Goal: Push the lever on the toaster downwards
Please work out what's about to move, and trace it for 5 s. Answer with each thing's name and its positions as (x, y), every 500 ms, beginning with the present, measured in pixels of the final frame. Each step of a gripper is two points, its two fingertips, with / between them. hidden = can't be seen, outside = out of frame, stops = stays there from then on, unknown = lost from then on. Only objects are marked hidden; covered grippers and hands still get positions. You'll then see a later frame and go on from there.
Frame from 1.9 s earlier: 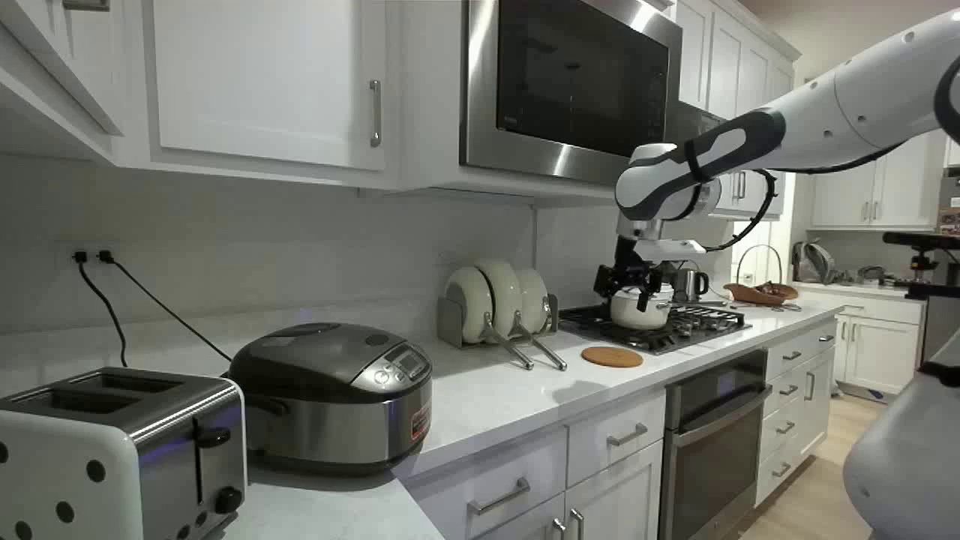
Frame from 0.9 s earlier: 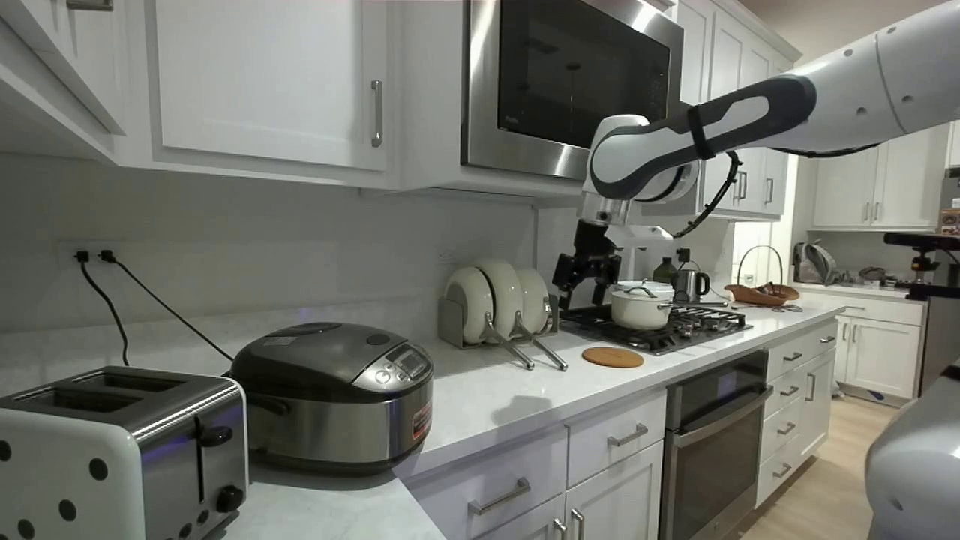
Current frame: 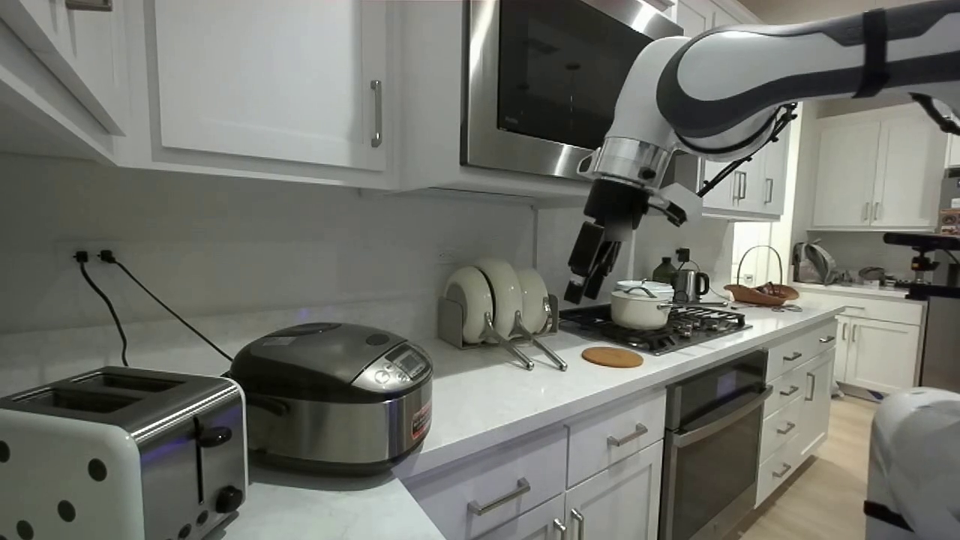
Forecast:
gripper: (585, 297)/(570, 302) (569, 317)/(564, 332) (539, 329)/(537, 354) (504, 339)/(494, 365) (499, 343)/(490, 370) (446, 371)/(433, 407) (395, 355)/(372, 384) (340, 361)/(308, 395) (288, 387)/(268, 407) (258, 389)/(258, 390) (237, 404)/(237, 404)

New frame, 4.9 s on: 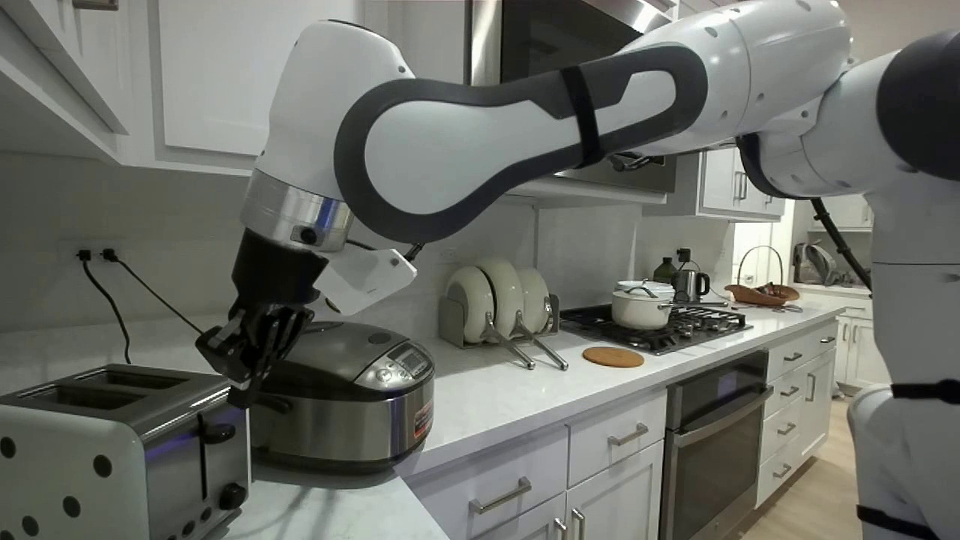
black toaster lever: (216, 435) (216, 435) (216, 435) (216, 435) (217, 435) (218, 442) (219, 458) (219, 475) (219, 478) (220, 483) (222, 489)
gripper: (238, 401)/(238, 402) (235, 412)/(234, 412) (224, 408)/(224, 408) (209, 416)/(208, 416) (215, 414)/(214, 414) (217, 428)/(216, 428) (217, 441)/(216, 442) (219, 465)/(218, 465) (218, 466)/(218, 467) (220, 483)/(219, 484) (222, 485)/(221, 486)

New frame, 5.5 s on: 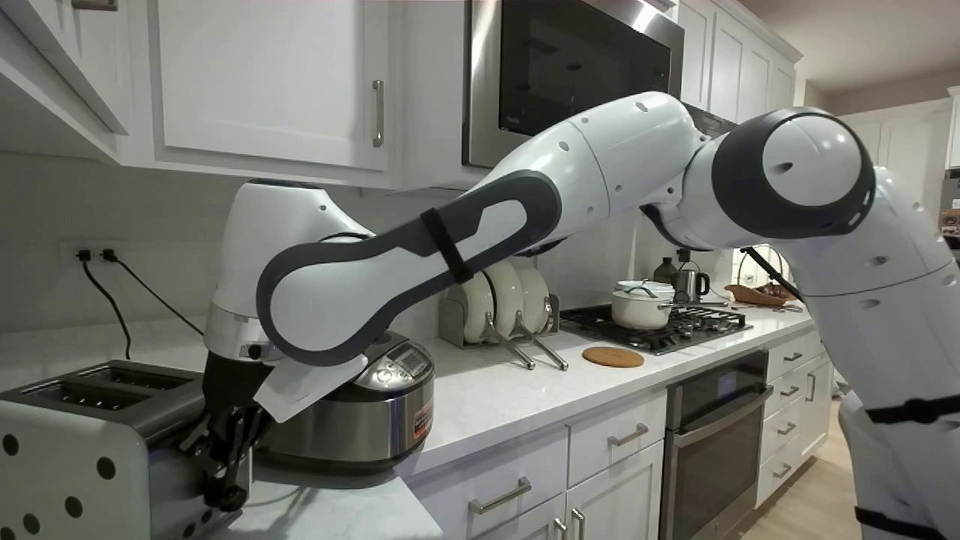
black toaster lever: (223, 495) (221, 475) (219, 454) (218, 435) (218, 434) (218, 434) (218, 434) (218, 434) (218, 434) (218, 439) (218, 445)
gripper: (221, 486)/(220, 487) (221, 489)/(220, 489) (215, 487)/(215, 488) (197, 517)/(197, 517) (189, 499)/(188, 500) (177, 401)/(176, 402) (193, 379)/(192, 380) (213, 399)/(212, 399) (217, 425)/(216, 426) (217, 436)/(217, 437) (217, 441)/(217, 441)

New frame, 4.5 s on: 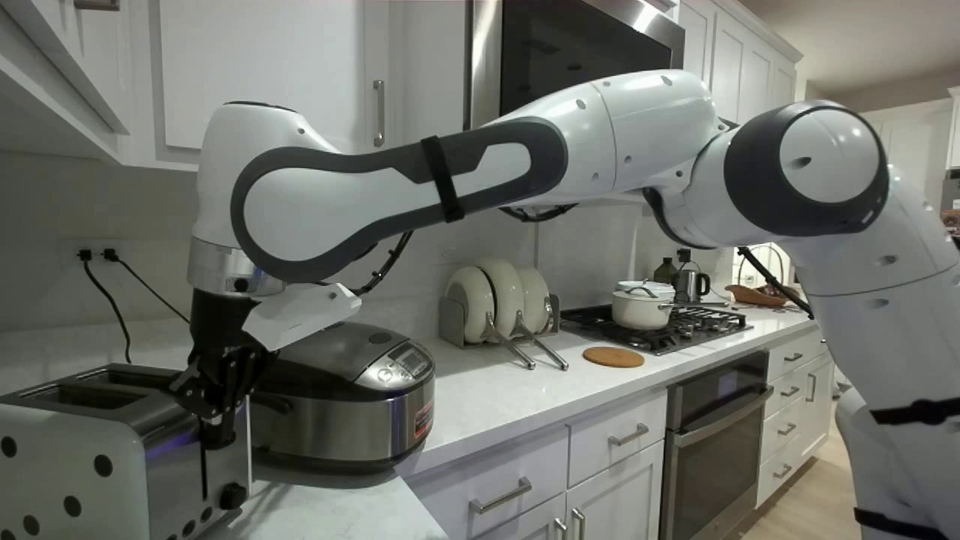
black toaster lever: (218, 440) (218, 445) (219, 461) (219, 483) (219, 486) stops
gripper: (217, 436)/(217, 436) (217, 442)/(217, 442) (215, 457)/(214, 457) (212, 478)/(212, 479) (212, 483)/(212, 484) (213, 484)/(213, 485) (214, 485)/(213, 485) (214, 490)/(213, 490) (214, 490)/(213, 490) (242, 479)/(208, 507) (243, 455)/(185, 499)

